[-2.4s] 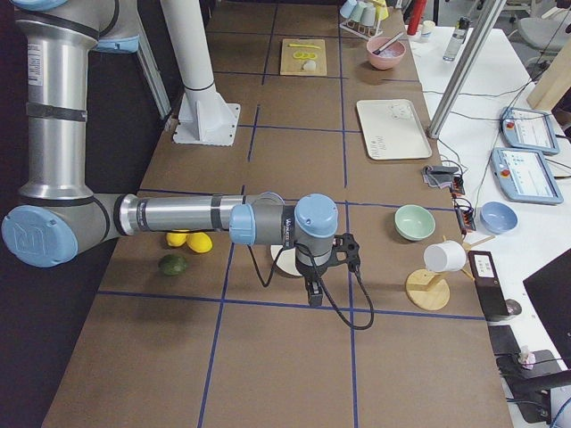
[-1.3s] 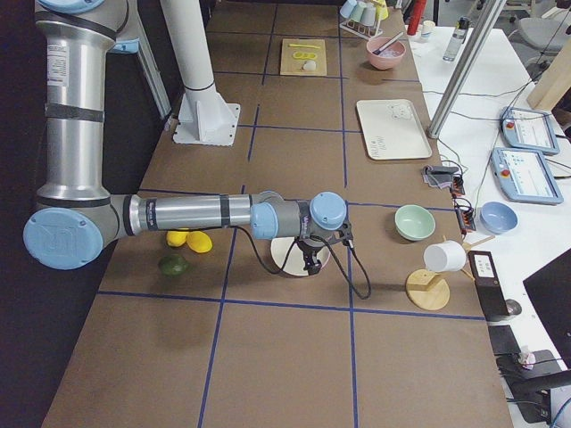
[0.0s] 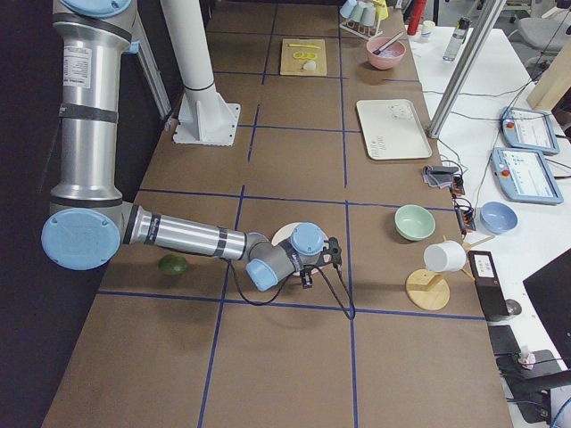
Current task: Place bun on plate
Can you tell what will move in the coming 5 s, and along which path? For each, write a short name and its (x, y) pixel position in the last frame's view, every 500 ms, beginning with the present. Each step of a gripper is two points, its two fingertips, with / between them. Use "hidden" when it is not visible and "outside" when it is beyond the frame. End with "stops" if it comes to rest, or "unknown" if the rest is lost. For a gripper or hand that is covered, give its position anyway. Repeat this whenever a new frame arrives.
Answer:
round cream plate: (300, 243) (302, 235) (304, 226) (307, 192) (310, 149) (310, 126) (308, 125) stops
left gripper: (305, 269)/(305, 265) (307, 259)/(307, 255) (309, 248)/(309, 244) (311, 212)/(311, 208) (313, 167)/(313, 163) (316, 146)/(316, 142) (319, 152)/(320, 149) (323, 159)/(323, 155) (325, 182)/(326, 179) (325, 237)/(326, 233) (324, 287)/(324, 284)

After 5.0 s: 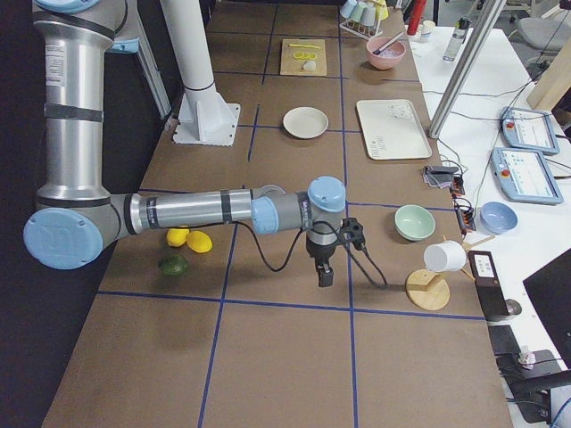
small white bun: (310, 65) (310, 65) (310, 65) (310, 65) (310, 65) (312, 66) (312, 76) (309, 101) (302, 117) (298, 125) (298, 125)
left gripper: (326, 286)/(326, 283) (306, 300)/(306, 297) stops
right gripper: outside (322, 24)/(322, 21) (318, 38)/(318, 34) (314, 54)/(314, 49) (310, 70)/(310, 63) (312, 70)/(312, 64) (314, 79)/(314, 73) (311, 103)/(311, 98) (304, 121)/(304, 115) (303, 114)/(303, 108) (307, 84)/(307, 79)

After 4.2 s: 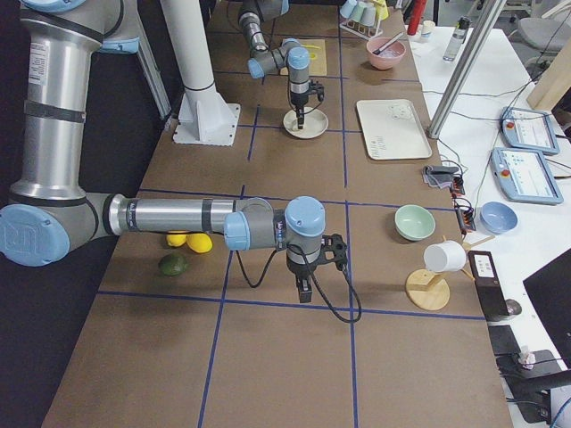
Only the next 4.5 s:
right gripper: (301, 129)/(301, 123) (305, 99)/(305, 94) (309, 69)/(309, 65) (313, 45)/(313, 40) outside outside outside outside outside outside

